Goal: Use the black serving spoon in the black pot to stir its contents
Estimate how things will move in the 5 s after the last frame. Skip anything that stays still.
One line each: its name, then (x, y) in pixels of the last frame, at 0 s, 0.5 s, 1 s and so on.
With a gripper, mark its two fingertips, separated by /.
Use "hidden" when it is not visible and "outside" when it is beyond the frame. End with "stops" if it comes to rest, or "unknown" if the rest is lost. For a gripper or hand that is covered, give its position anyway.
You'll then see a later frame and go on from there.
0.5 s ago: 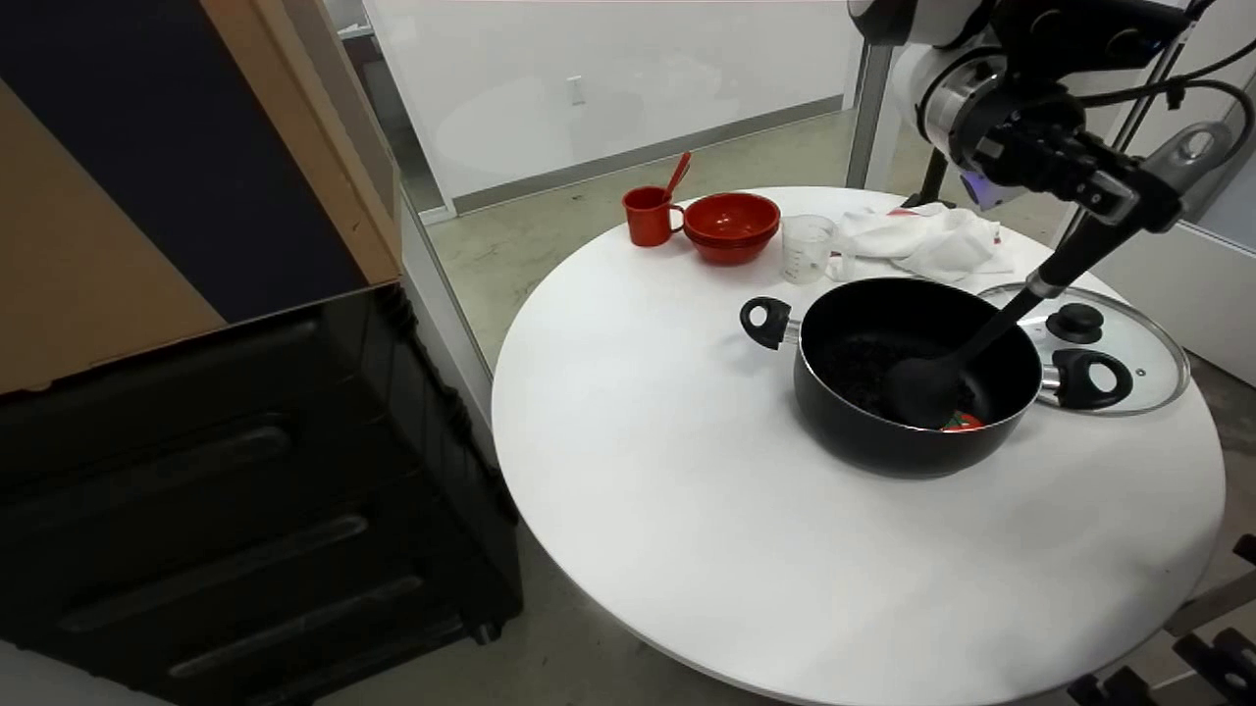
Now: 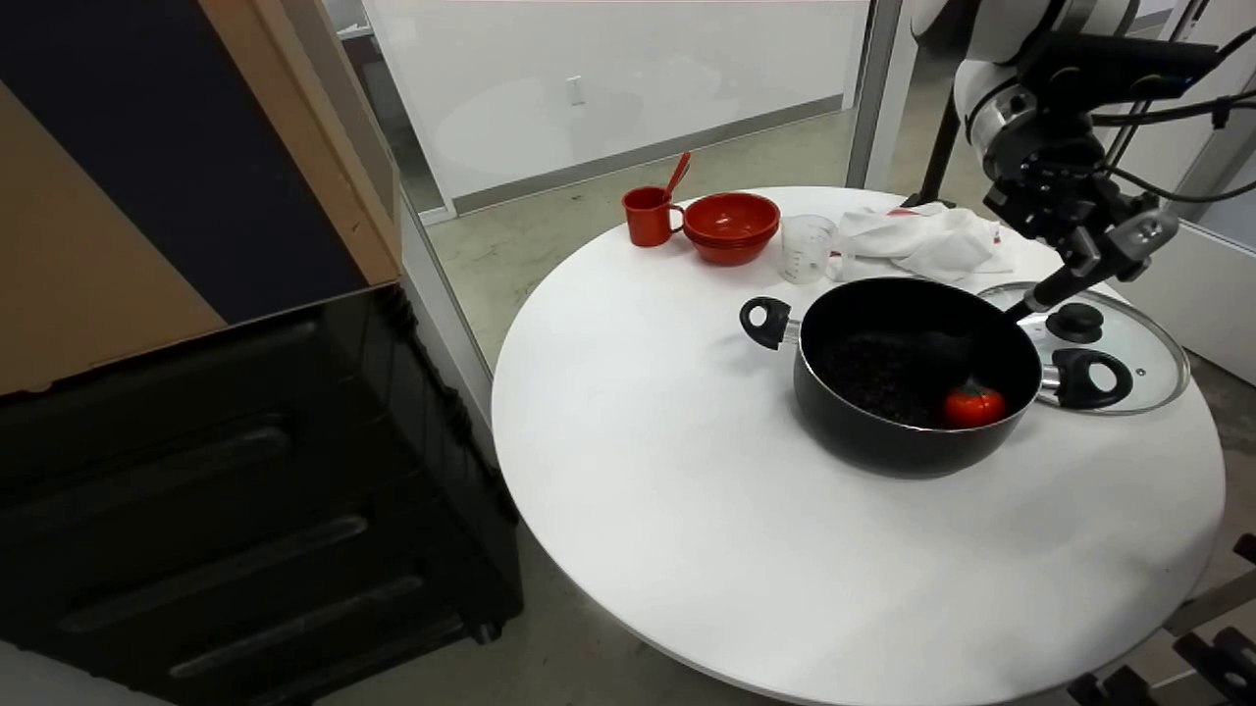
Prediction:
black serving spoon: (1032, 300) (1007, 330) (981, 360) (959, 386) (977, 357) (940, 323) (918, 312) (962, 297) (1005, 282) (1055, 308) (1088, 334)
gripper: (1141, 280)/(1100, 276) (1107, 292)/(1068, 289) (1053, 351)/(1017, 350) (1073, 403)/(1041, 409) (1101, 360)/(1070, 363) (1034, 312)/(1001, 308) (998, 316)/(964, 310) (1010, 275)/(977, 268) (1095, 242)/(1059, 237) outside outside

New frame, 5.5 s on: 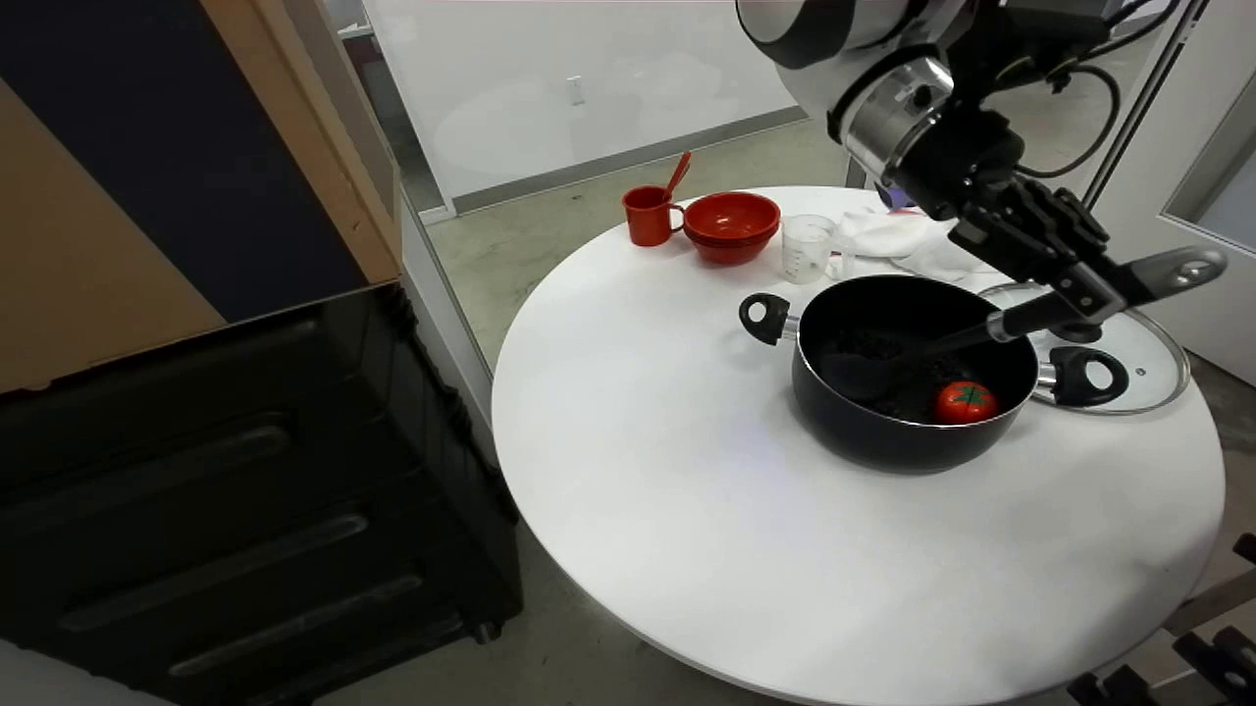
black serving spoon: (1009, 326) (961, 312) (939, 292) (959, 289) (979, 310) (984, 340) (982, 359) (981, 371) stops
gripper: (1141, 307)/(1123, 317) (1039, 272)/(1014, 285) (1005, 258)/(976, 271) (1034, 255)/(1004, 270) (1081, 303)/(1057, 324) (1082, 346)/(1063, 368) (1065, 367)/(1050, 389) (1080, 354)/(1046, 410) (1058, 360)/(1034, 398) (970, 334)/(970, 334) (918, 247)/(912, 252)

